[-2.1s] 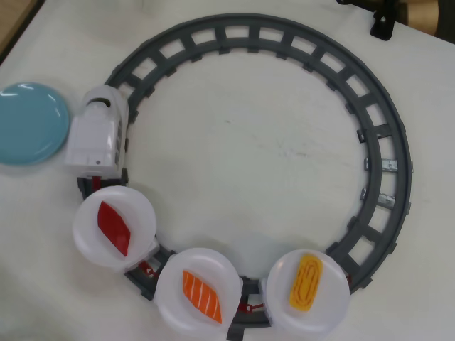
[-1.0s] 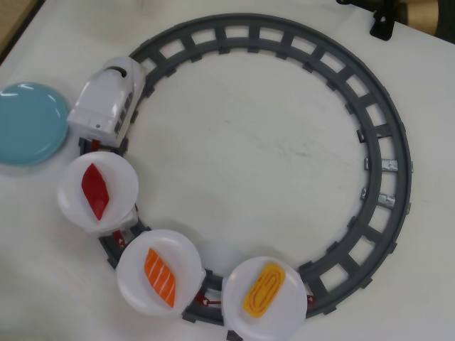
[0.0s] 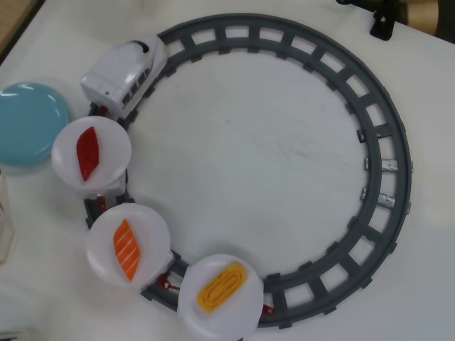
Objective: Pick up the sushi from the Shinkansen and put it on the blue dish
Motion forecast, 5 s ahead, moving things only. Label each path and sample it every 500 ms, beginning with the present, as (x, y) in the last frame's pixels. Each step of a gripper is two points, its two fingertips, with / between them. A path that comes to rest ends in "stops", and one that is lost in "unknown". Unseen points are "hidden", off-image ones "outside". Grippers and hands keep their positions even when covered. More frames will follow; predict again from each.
yellow egg sushi: (222, 287) (202, 281) (184, 273) (167, 264) (153, 254) (139, 240) (127, 226) (117, 210) (109, 194) (103, 176) (100, 158)
red tuna sushi: (87, 153) (89, 135) (93, 117) (97, 101) (105, 89) (113, 76) (122, 62) (133, 50) (145, 37) (159, 27) (174, 18)
orange salmon sushi: (127, 249) (113, 233) (103, 216) (95, 199) (90, 182) (86, 163) (86, 145) (88, 127) (92, 108) (98, 90) (106, 74)
white toy Shinkansen train: (125, 75) (137, 63) (150, 53) (163, 44) (177, 37) (191, 31) (207, 26) (223, 23) (240, 21) (257, 21) (272, 23)
train car with white plate: (92, 156) (92, 139) (96, 122) (101, 107) (108, 94) (117, 80) (127, 68) (138, 56) (151, 45) (166, 34) (180, 26)
train car with white plate: (129, 246) (117, 230) (108, 214) (101, 197) (96, 182) (93, 164) (92, 147) (94, 130) (98, 114) (105, 99) (113, 85)
train car with white plate: (221, 298) (202, 293) (183, 285) (165, 275) (151, 265) (136, 252) (123, 237) (113, 221) (104, 205) (97, 187) (94, 170)
white robot gripper: outside (77, 135)/(57, 143) (87, 122)/(69, 136) (98, 109)/(82, 128) (100, 97)/(83, 118) (80, 89)/(60, 111) (61, 105)/(36, 125) (54, 136)/(26, 156) (72, 167)/(44, 186) (86, 167)/(57, 183) (84, 157)/(55, 174)

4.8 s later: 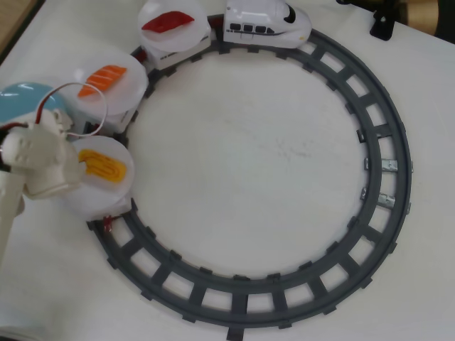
yellow egg sushi: (100, 166) (100, 148) (98, 134) (101, 118) (106, 101) (116, 93) (92, 78) (45, 79) (22, 107) (2, 126) (10, 131)
red tuna sushi: (168, 21) (183, 14) (199, 9) (215, 6) (232, 4) (248, 3) (263, 4) (278, 7) (294, 12) (309, 17) (324, 24)
orange salmon sushi: (102, 80) (112, 65) (123, 50) (135, 38) (148, 27) (161, 19) (174, 12) (189, 7) (206, 3) (223, 1) (239, 0)
white toy Shinkansen train: (266, 22) (282, 25) (297, 29) (311, 35) (325, 42) (337, 50) (348, 58) (358, 69) (368, 82) (378, 95) (385, 109)
train car with white plate: (174, 29) (189, 22) (205, 17) (222, 14) (238, 11) (252, 11) (267, 12) (282, 16) (297, 22) (312, 28) (326, 36)
train car with white plate: (109, 90) (119, 76) (131, 62) (143, 51) (156, 40) (169, 32) (182, 26) (196, 20) (212, 16) (227, 12) (244, 11)
train car with white plate: (95, 178) (92, 159) (93, 139) (96, 122) (101, 108) (107, 96) (114, 84) (125, 71) (137, 59) (148, 48) (161, 38)
white robot gripper: (84, 165)/(51, 180) (85, 145)/(60, 163) (96, 130)/(83, 147) (97, 114)/(91, 131) (90, 98)/(89, 114) (99, 90)/(100, 105) (74, 77)/(77, 90) (26, 80)/(29, 93) (10, 110)/(11, 122) outside (6, 122)/(10, 134)

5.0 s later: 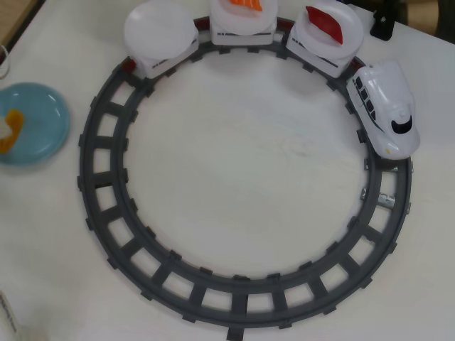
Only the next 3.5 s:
red tuna sushi: (324, 24) (339, 33) (353, 44) (366, 56) (377, 68) (387, 83) (395, 98) (400, 111)
orange salmon sushi: (239, 0) (257, 1) (275, 3) (294, 7) (311, 12) (326, 19) (342, 28) (354, 36)
white toy Shinkansen train: (385, 109) (392, 126) (396, 142) (399, 160) (399, 177) (397, 194) (392, 210) (387, 222)
train car with white plate: (326, 36) (341, 45) (354, 57) (366, 69) (376, 83) (386, 97) (394, 113) (399, 125)
train car with white plate: (244, 11) (261, 11) (277, 14) (293, 19) (308, 26) (324, 34) (338, 44) (348, 52)
train car with white plate: (161, 38) (176, 28) (192, 21) (207, 16) (224, 13) (240, 11) (257, 11) (269, 12)

